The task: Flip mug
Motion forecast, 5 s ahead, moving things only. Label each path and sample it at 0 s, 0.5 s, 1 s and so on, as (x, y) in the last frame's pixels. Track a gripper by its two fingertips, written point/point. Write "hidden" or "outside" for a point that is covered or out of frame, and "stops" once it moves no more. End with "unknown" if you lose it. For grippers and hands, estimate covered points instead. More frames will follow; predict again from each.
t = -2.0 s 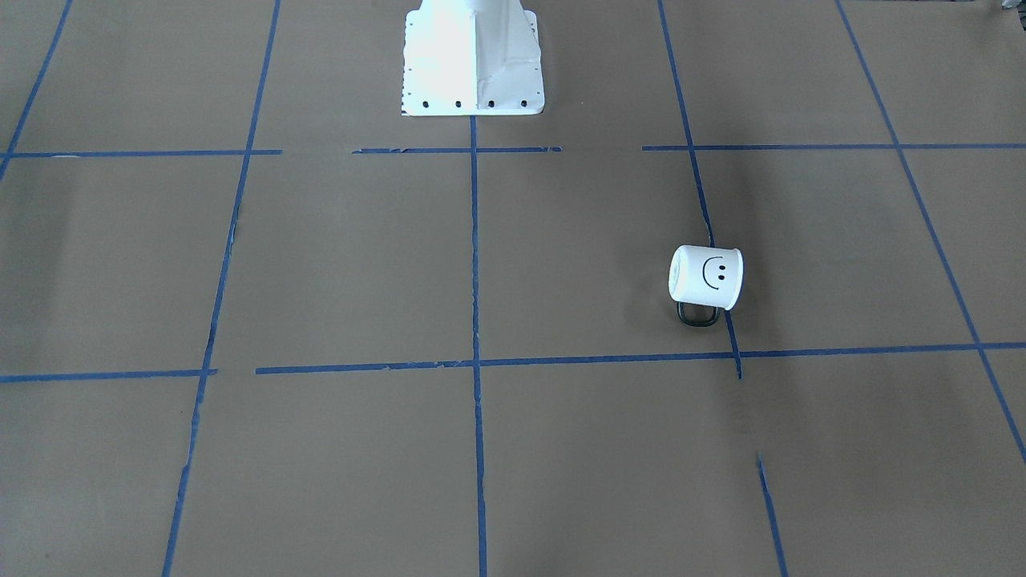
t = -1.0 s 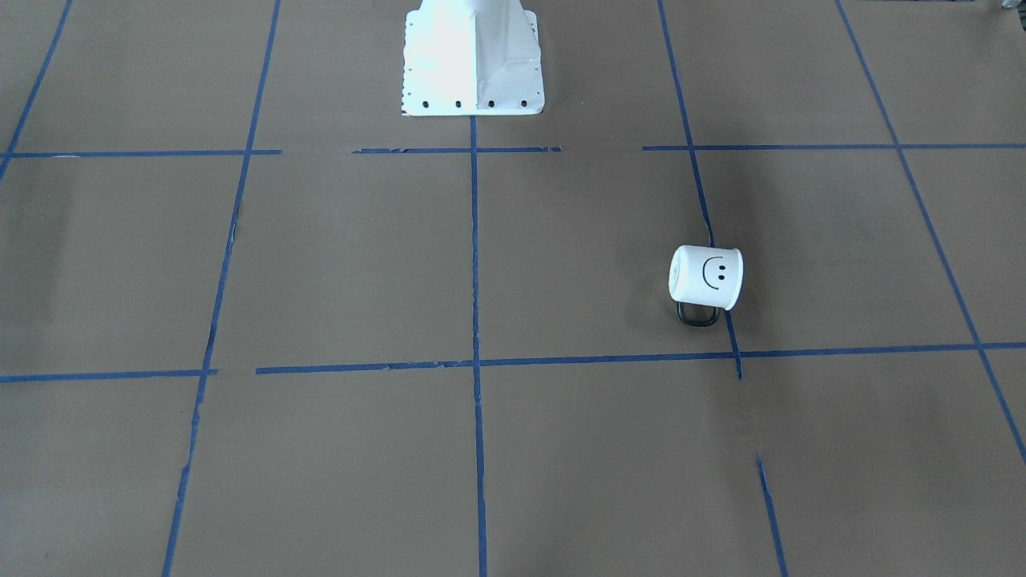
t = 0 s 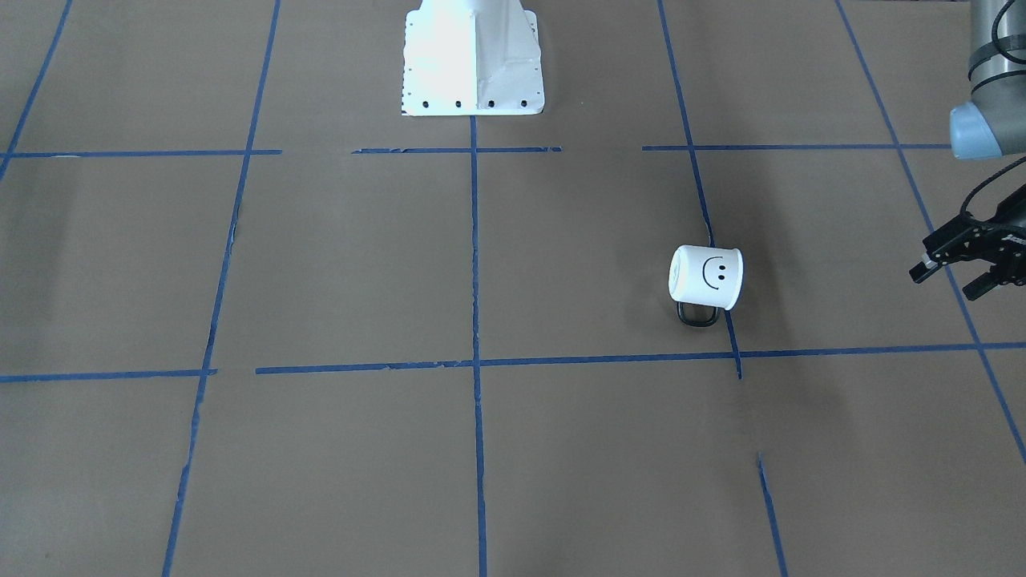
robot's left gripper: (965, 296)/(914, 279) (921, 297)/(875, 277) (869, 298)/(831, 280) (847, 293)/(819, 277) (803, 293)/(782, 277) (762, 287)/(740, 267) (747, 280)/(719, 258) (740, 282)/(712, 260) (733, 285)/(707, 264) (725, 283)/(703, 266) (720, 281)/(701, 265)

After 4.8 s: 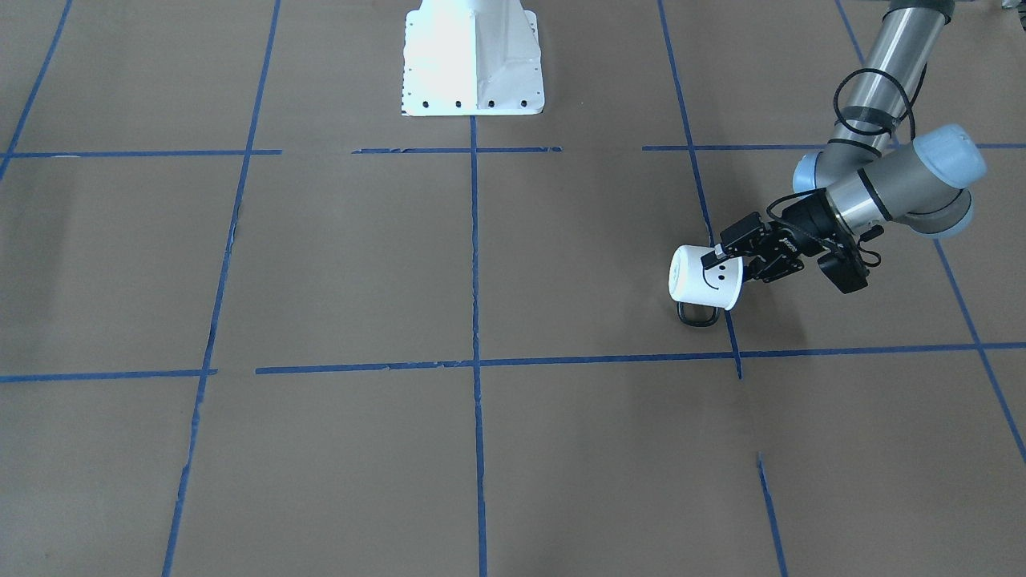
white smiley mug with black handle: (705, 280) (703, 280) (699, 272) (695, 263) (683, 255) (652, 253) (604, 260) (551, 262) (493, 261) (483, 264) (481, 267)
robot's left gripper: (723, 283)/(702, 265) (716, 278)/(700, 265) (707, 272)/(698, 265) (696, 259)/(694, 257) (679, 244)/(677, 242) (647, 244)/(644, 243) (595, 253)/(592, 252) (527, 252)/(523, 251) (463, 252)/(459, 251) (441, 264)/(436, 265) (450, 271)/(446, 271)

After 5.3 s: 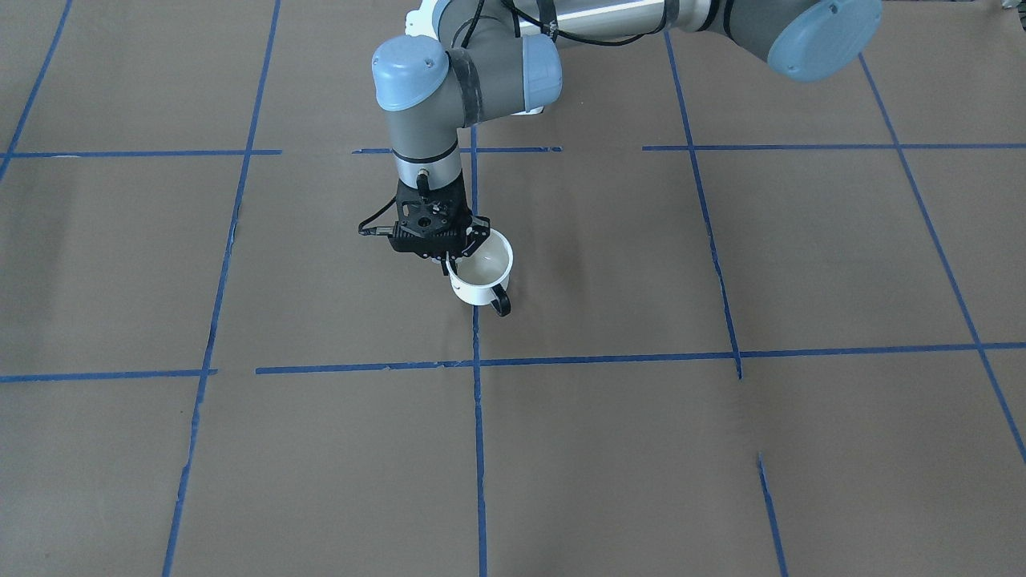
robot's left gripper: (453, 272)/(449, 272) (448, 269)/(444, 269) (450, 268)/(443, 268) (461, 267)/(432, 267) (469, 258)/(411, 256) (475, 246)/(411, 244) (543, 245)/(477, 234) (641, 267)/(574, 253) (768, 304)/(700, 296) (924, 302)/(854, 291) outside/(1012, 272)

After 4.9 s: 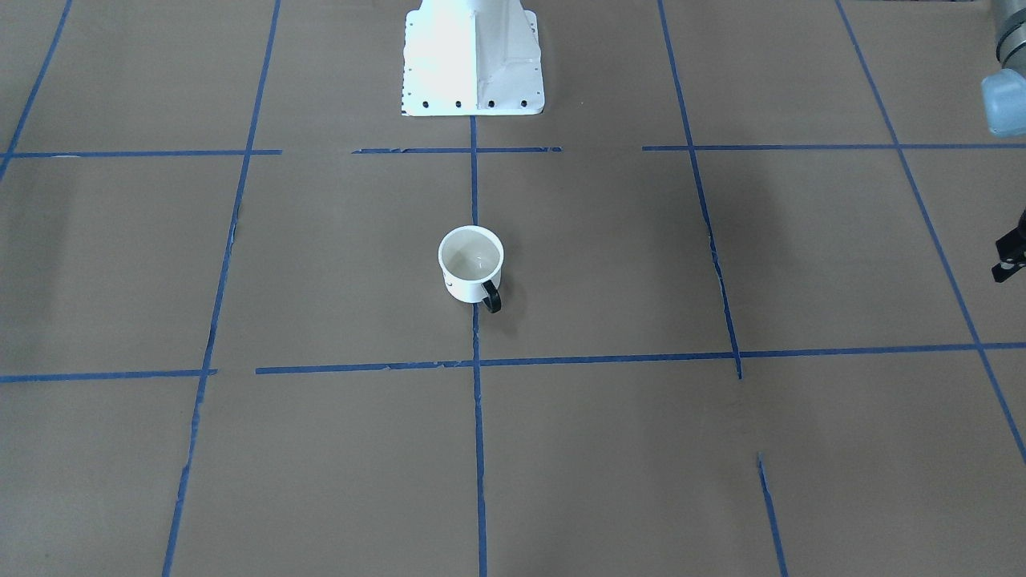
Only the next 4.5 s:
robot's left gripper: outside/(993, 277) outside outside outside stops

